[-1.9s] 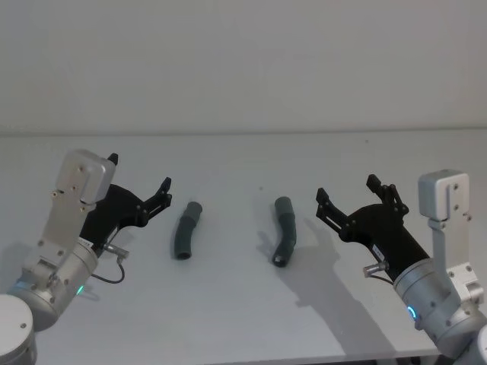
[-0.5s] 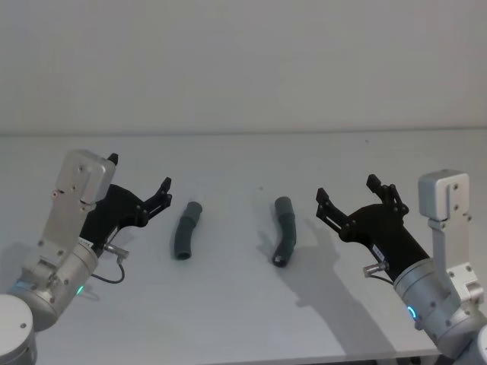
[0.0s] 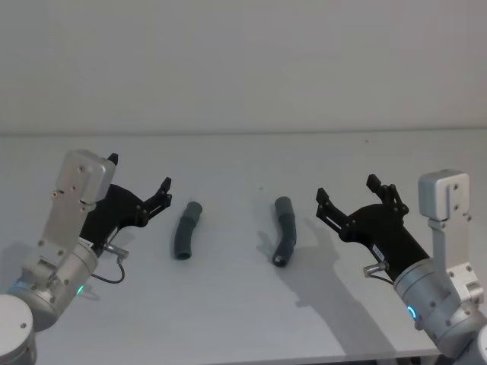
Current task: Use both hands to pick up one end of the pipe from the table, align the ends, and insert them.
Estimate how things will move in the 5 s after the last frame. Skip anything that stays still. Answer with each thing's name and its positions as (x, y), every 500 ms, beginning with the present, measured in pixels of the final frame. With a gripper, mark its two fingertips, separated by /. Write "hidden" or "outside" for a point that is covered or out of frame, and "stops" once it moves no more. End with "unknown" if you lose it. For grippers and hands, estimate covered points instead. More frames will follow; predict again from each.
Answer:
robot's left gripper: (118, 156)/(168, 180) (118, 156)/(168, 181) (123, 165)/(171, 187) (133, 182)/(180, 200) (162, 198)/(205, 217) (162, 206)/(206, 223) (159, 212)/(204, 227) (162, 212)/(206, 227) (170, 214)/(213, 228) (177, 215)/(215, 228) (183, 216)/(211, 226)

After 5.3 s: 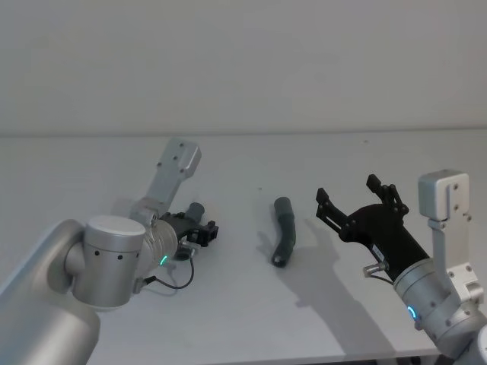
robot's right gripper: (320, 191)/(369, 176) (320, 191)/(369, 176) (313, 191)/(361, 176) (292, 194)/(335, 178) (285, 200)/(328, 184) (286, 202)/(329, 187) (281, 209)/(324, 195) (277, 216)/(320, 203) (268, 223)/(311, 209) (268, 225)/(311, 213) (270, 228)/(313, 217)

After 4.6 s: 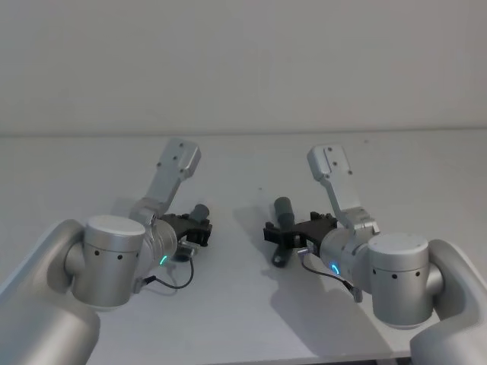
gray hose with white connector: (191, 228) (191, 228) (191, 228) (191, 228) (194, 225) (210, 210) (215, 186) (220, 173) (227, 181) (232, 196) (226, 209)
gray hose with open socket: (287, 231) (288, 231) (290, 231) (291, 231) (293, 228) (297, 219) (321, 215) (338, 215) (340, 222) (336, 231) (332, 249)
robot's left gripper: (189, 219)/(204, 224) (189, 219)/(204, 224) (189, 219)/(204, 224) (189, 219)/(204, 224) (190, 219)/(204, 224) (211, 199)/(225, 206) (226, 166)/(239, 176) (220, 160)/(232, 171) (233, 170)/(243, 183) (247, 191)/(254, 205) (238, 206)/(243, 221)
robot's right gripper: (269, 225)/(311, 214) (271, 229)/(312, 218) (279, 228)/(303, 222) (287, 227)/(296, 225) (288, 227)/(296, 225) (291, 216)/(298, 214) (310, 206)/(318, 202) (336, 217)/(343, 212) (337, 226)/(343, 219) (332, 235)/(336, 227) (328, 255)/(331, 246)

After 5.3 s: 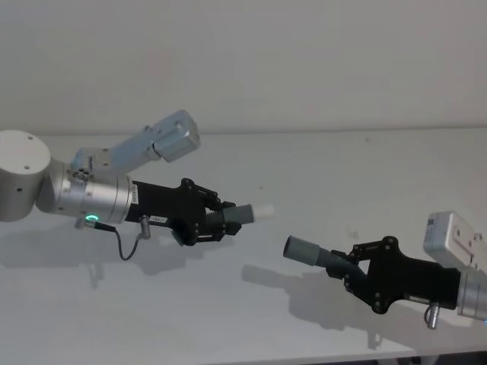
gray hose with white connector: (223, 217) (224, 224) (225, 230) (230, 236) (234, 239) (237, 239) (235, 246) (228, 257) (221, 263) (220, 263) (222, 259)
gray hose with open socket: (330, 260) (330, 263) (333, 261) (333, 254) (334, 249) (333, 251) (329, 253) (327, 250) (326, 247) (326, 246) (330, 249)
robot's left gripper: (235, 211)/(238, 226) (237, 219)/(238, 235) (238, 226)/(239, 242) (243, 232)/(243, 248) (248, 235)/(248, 251) (251, 235)/(251, 250) (251, 240)/(251, 256) (240, 256)/(238, 272) (234, 260)/(231, 276) (233, 261)/(230, 277) (237, 257)/(234, 273)
robot's right gripper: (328, 267)/(331, 257) (329, 270)/(331, 260) (331, 268)/(333, 258) (333, 260)/(335, 250) (333, 256)/(335, 246) (331, 258)/(333, 248) (329, 259)/(331, 249) (328, 255)/(329, 245) (327, 254)/(328, 244) (327, 253)/(328, 243) (330, 255)/(331, 245)

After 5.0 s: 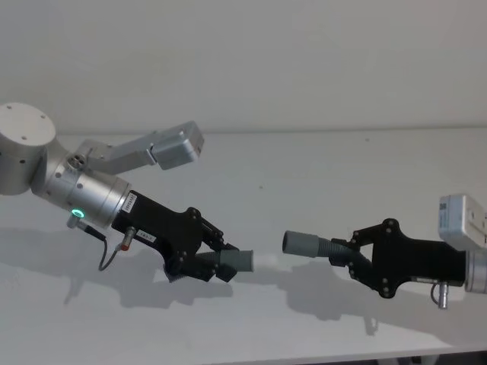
gray hose with white connector: (222, 259) (223, 265) (225, 259) (230, 248) (235, 247) (236, 246) (236, 247) (235, 249) (233, 248) (232, 245) (234, 244)
gray hose with open socket: (330, 249) (336, 248) (338, 251) (337, 252) (336, 250) (336, 250) (336, 249) (337, 248) (338, 248) (342, 248) (345, 247)
robot's left gripper: (237, 257)/(234, 273) (238, 264)/(234, 280) (239, 257)/(235, 273) (245, 245)/(243, 261) (250, 245)/(247, 261) (250, 244)/(247, 259) (250, 245)/(247, 261) (250, 248)/(247, 263) (249, 247)/(245, 262) (247, 244)/(244, 259) (248, 242)/(245, 257)
robot's right gripper: (330, 255)/(331, 245) (337, 254)/(338, 244) (339, 258)/(340, 248) (338, 258)/(339, 248) (337, 256)/(338, 246) (337, 256)/(337, 246) (337, 255)/(338, 245) (338, 254)/(339, 244) (338, 254)/(339, 244) (343, 254)/(344, 244) (346, 254)/(347, 244)

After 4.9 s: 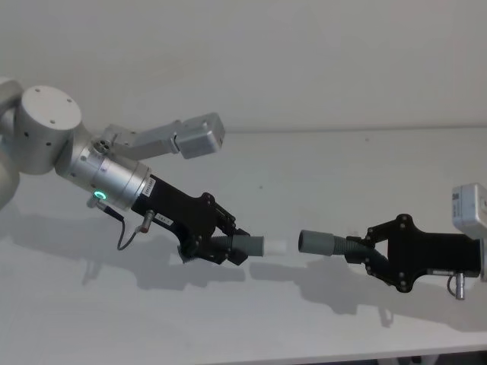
gray hose with white connector: (234, 244) (234, 242) (237, 243) (240, 241) (242, 240) (244, 241) (246, 237) (246, 239) (245, 243) stops
gray hose with open socket: (345, 246) (347, 251) (347, 249) (345, 252) (344, 251) (343, 249) (343, 255) (342, 258) (341, 257) (339, 255) (336, 253)
robot's left gripper: (248, 242)/(245, 257) (248, 240)/(245, 255) (251, 240)/(249, 256) (253, 239)/(251, 254) (256, 239)/(253, 254) (258, 239)/(256, 254) (259, 236)/(257, 251) (259, 237)/(257, 253) (258, 242)/(256, 258) (258, 246)/(256, 261) (261, 244)/(259, 259)
robot's right gripper: (346, 253)/(346, 243) (348, 257)/(348, 248) (348, 255)/(348, 245) (346, 260)/(346, 250) (345, 257)/(345, 247) (344, 255)/(344, 246) (342, 262)/(342, 252) (341, 264)/(342, 254) (340, 264)/(340, 254) (339, 260)/(339, 250) (337, 260)/(337, 250)

